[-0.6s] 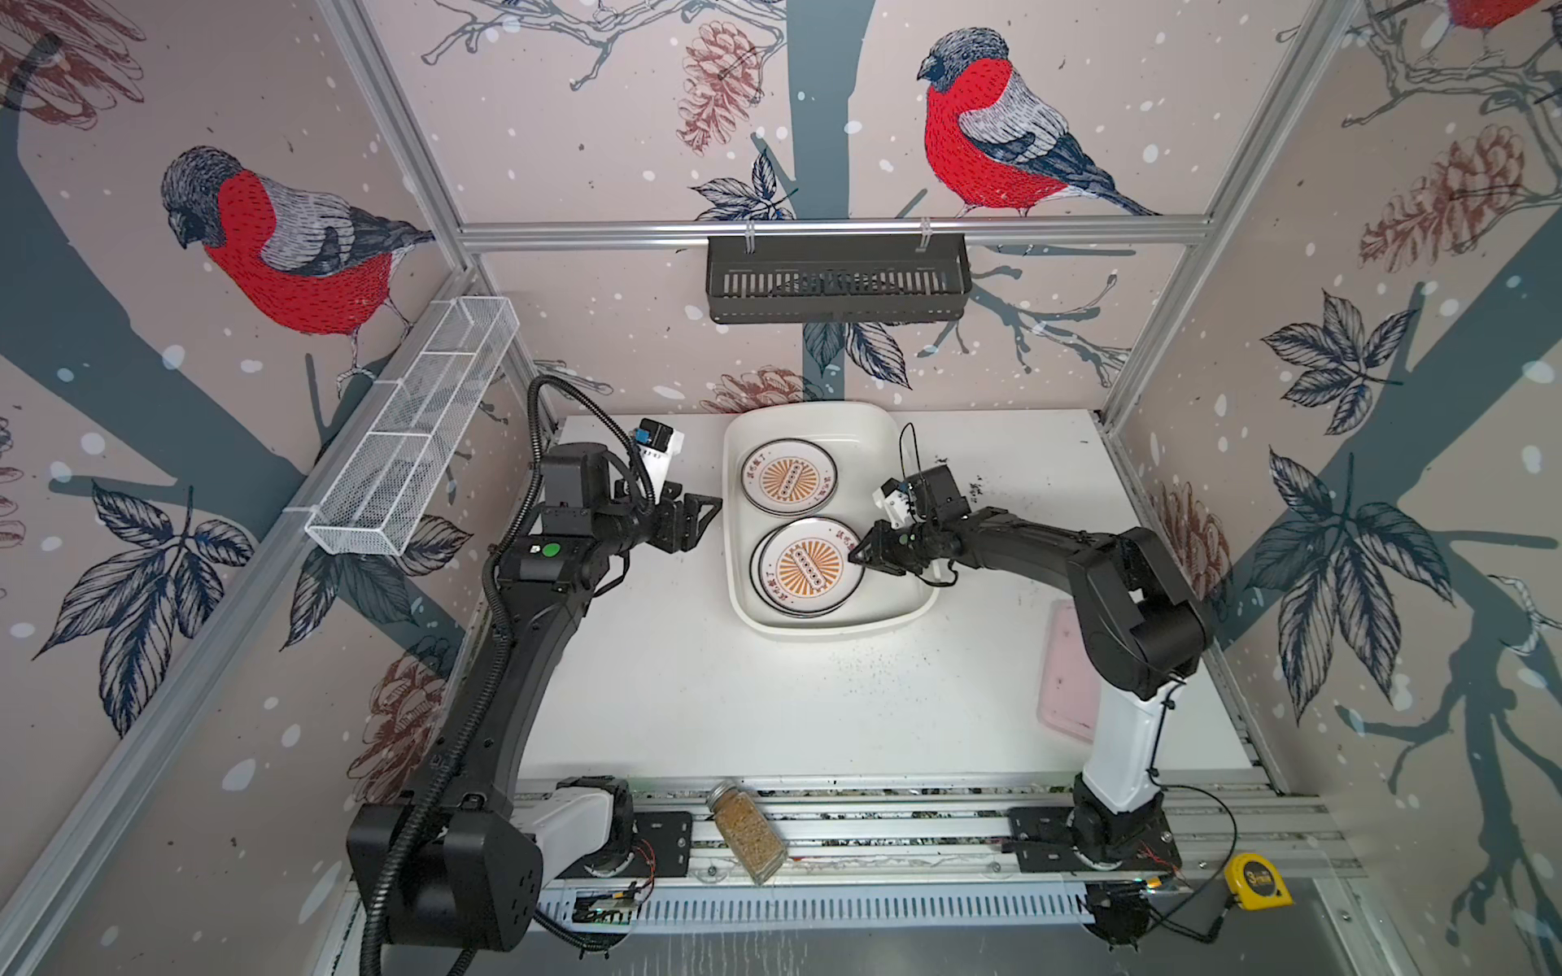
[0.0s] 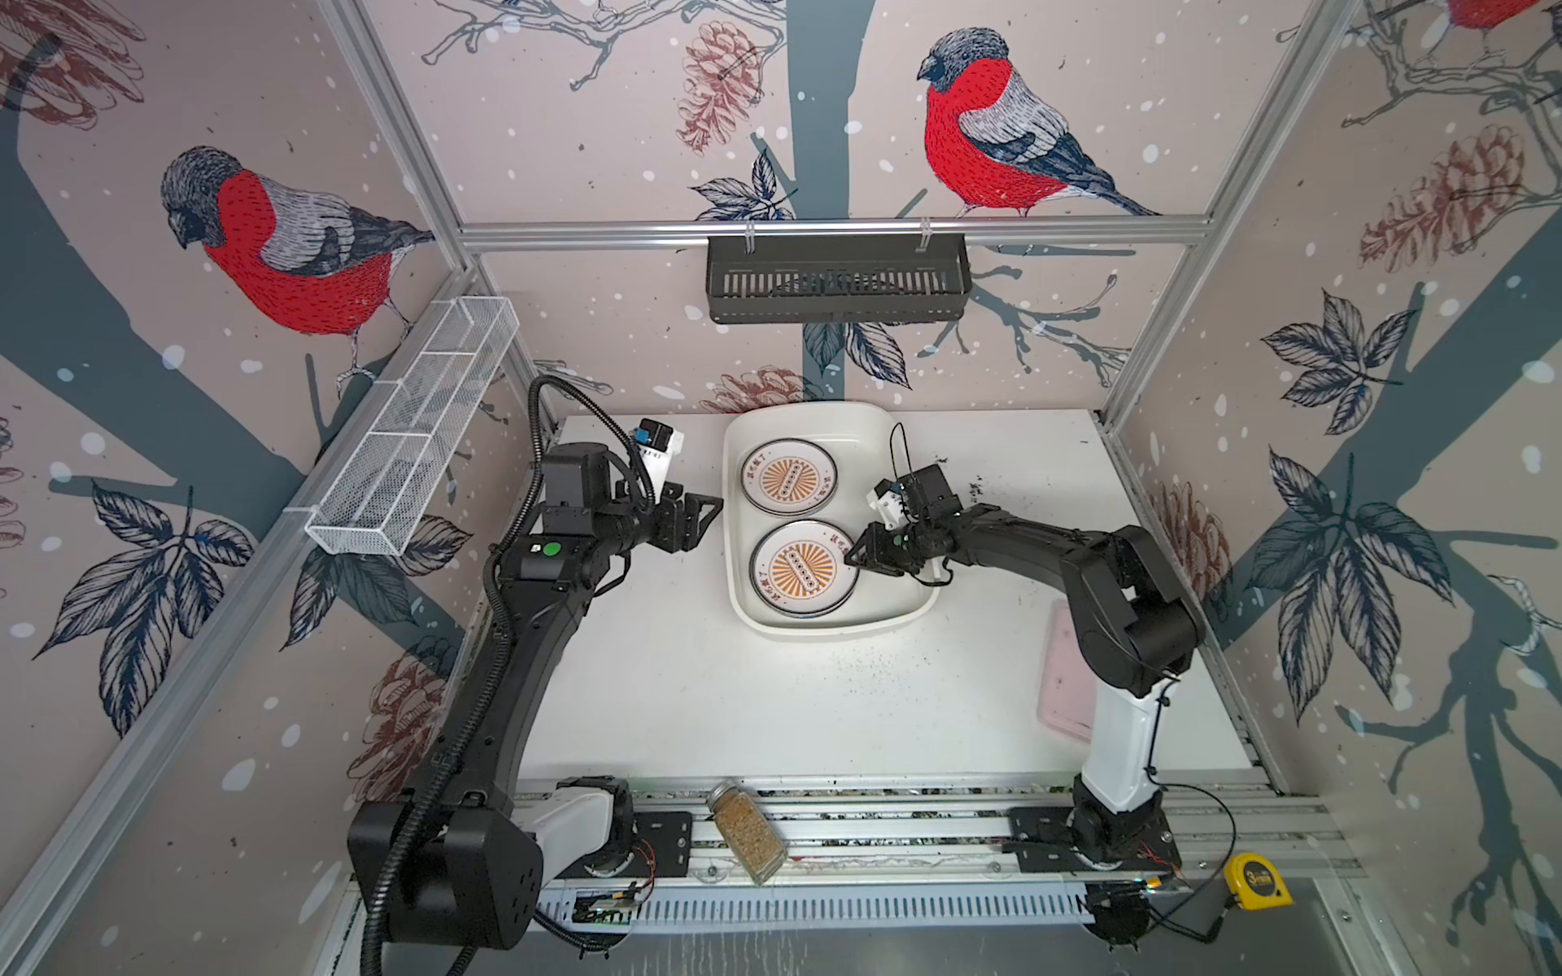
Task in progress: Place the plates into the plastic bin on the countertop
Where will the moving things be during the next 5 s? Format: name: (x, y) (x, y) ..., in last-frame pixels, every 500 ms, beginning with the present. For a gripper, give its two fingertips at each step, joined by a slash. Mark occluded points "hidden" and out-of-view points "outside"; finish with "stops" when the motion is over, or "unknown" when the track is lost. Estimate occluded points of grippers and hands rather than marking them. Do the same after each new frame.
robot's left gripper: (683, 488)/(720, 502) (683, 488)/(721, 503) (682, 488)/(722, 503) (681, 489)/(722, 506) (679, 489)/(724, 506) (653, 482)/(711, 501) (624, 490)/(688, 500) (610, 530)/(672, 530) (603, 563)/(664, 559) (608, 579)/(669, 577) (601, 547)/(662, 541)
robot's right gripper: (845, 560)/(855, 563) (842, 561)/(854, 564) (846, 560)/(862, 562) (844, 564)/(859, 566) (842, 560)/(857, 563) (862, 503)/(882, 506) (945, 462)/(994, 472) (1016, 494)/(1075, 509) (1065, 562)/(1128, 586) (1059, 550)/(1120, 569) (1042, 539)/(1103, 552)

